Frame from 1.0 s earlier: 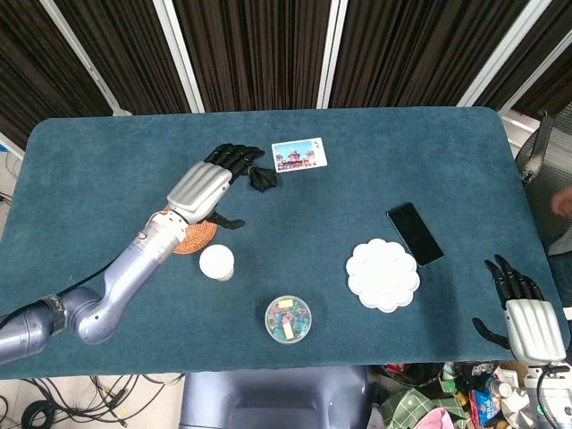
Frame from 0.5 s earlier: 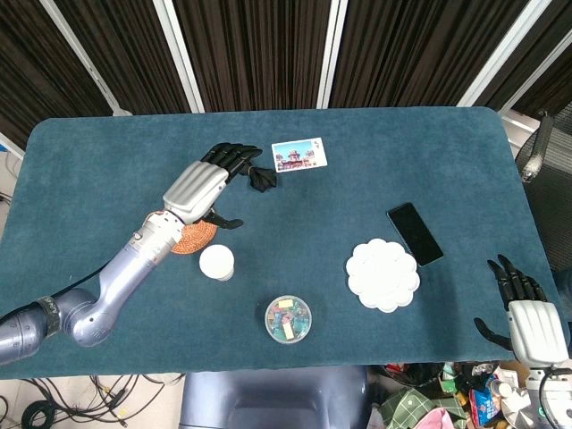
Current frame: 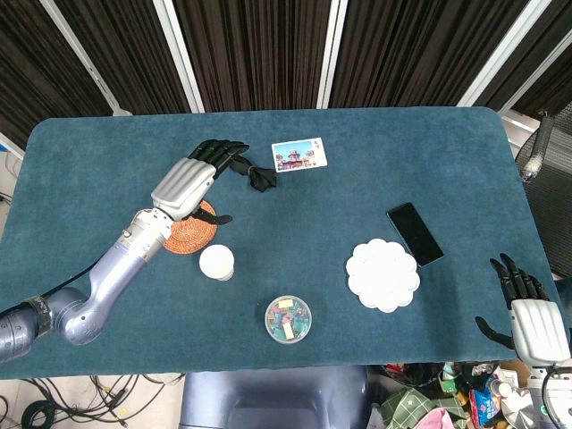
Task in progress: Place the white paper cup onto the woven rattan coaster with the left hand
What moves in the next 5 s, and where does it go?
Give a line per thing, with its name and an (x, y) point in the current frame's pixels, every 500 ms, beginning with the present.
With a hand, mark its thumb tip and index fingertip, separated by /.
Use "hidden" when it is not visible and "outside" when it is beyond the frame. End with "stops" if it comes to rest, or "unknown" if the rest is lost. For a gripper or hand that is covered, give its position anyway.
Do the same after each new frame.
white paper cup: (217, 263) (217, 263) (217, 263) (217, 263) (217, 263) (217, 263) (217, 263) (217, 263) (216, 261) (207, 246) (186, 224)
left robot hand: (231, 218)/(248, 147) (219, 215)/(231, 143) (169, 237)/(167, 164) (158, 280)/(163, 216) (176, 291)/(185, 233) (196, 288)/(206, 235) (207, 287)/(218, 240) (215, 283)/(226, 243) (219, 278)/(230, 245) (210, 264)/(221, 232) (191, 241)/(199, 208)

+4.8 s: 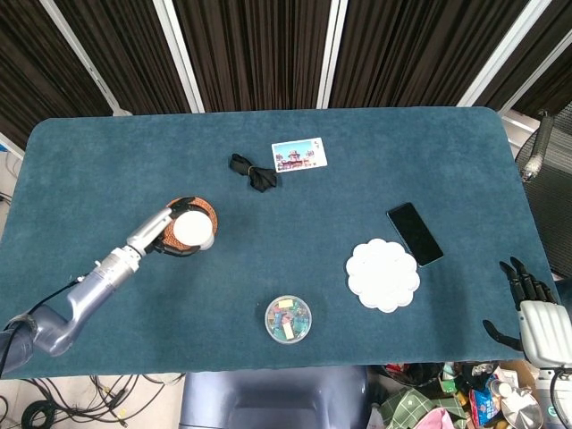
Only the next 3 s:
white paper cup: (194, 230) (174, 216) (173, 214) (179, 216) stops
left robot hand: (198, 248)/(208, 214) (180, 232)/(184, 200) (179, 228)/(182, 196) (178, 235)/(179, 191) (145, 244)/(150, 186) (93, 263)/(95, 198) (60, 284)/(49, 217)

